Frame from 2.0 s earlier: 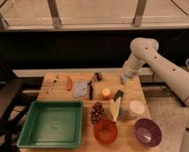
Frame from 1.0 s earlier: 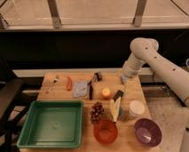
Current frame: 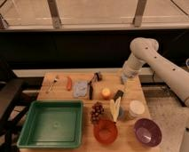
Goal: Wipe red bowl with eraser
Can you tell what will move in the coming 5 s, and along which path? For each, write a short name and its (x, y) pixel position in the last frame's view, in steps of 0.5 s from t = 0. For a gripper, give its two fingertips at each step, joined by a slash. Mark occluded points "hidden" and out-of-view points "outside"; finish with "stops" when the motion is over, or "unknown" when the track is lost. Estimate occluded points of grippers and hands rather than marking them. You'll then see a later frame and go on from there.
black eraser: (118, 96) (118, 96) (118, 96) (118, 96) (118, 96) (118, 96) (118, 96) (118, 96) (118, 96) (118, 96) (117, 91)
robot's right gripper: (124, 94)/(117, 78) (125, 94)/(117, 78) (126, 94)/(115, 79) (126, 94)/(115, 80) (127, 95)/(116, 82) (126, 97)/(116, 84) (126, 97)/(114, 85) (125, 101)/(113, 89) (125, 104)/(114, 93) (122, 100)/(118, 96) (121, 91)/(121, 90)

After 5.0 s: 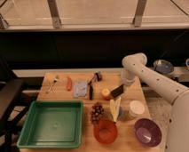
black eraser: (117, 91) (116, 87) (112, 94) (110, 101) (110, 103) (112, 106) (111, 114) (110, 124) (107, 128) (107, 131) (108, 133)
yellow bananas: (115, 109) (115, 109) (115, 109) (115, 109) (115, 109) (115, 109) (115, 109) (115, 109) (114, 111) (112, 112) (110, 114)
robot's right gripper: (121, 91)/(121, 90) (120, 84)/(119, 83) (116, 90)/(115, 89) (116, 100)/(115, 99) (116, 100)/(115, 99) (117, 101)/(116, 100) (117, 111)/(116, 110) (115, 119)/(114, 117) (112, 124)/(112, 123) (113, 124)/(112, 123) (113, 129)/(112, 128)

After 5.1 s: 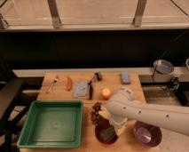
black eraser: (108, 134) (109, 129) (107, 129) (109, 131) (113, 127) (113, 128) (114, 130) (113, 126) (109, 129) (111, 133) (111, 133)
robot's right gripper: (114, 129)/(113, 128) (116, 124)/(116, 123) (112, 122)/(111, 121) (115, 129)/(114, 127) (118, 122)/(117, 121) (114, 121)/(113, 120) (116, 126)/(115, 125) (119, 121)/(119, 120) (113, 123)/(112, 121) (116, 129)/(115, 128) (120, 122)/(119, 121)

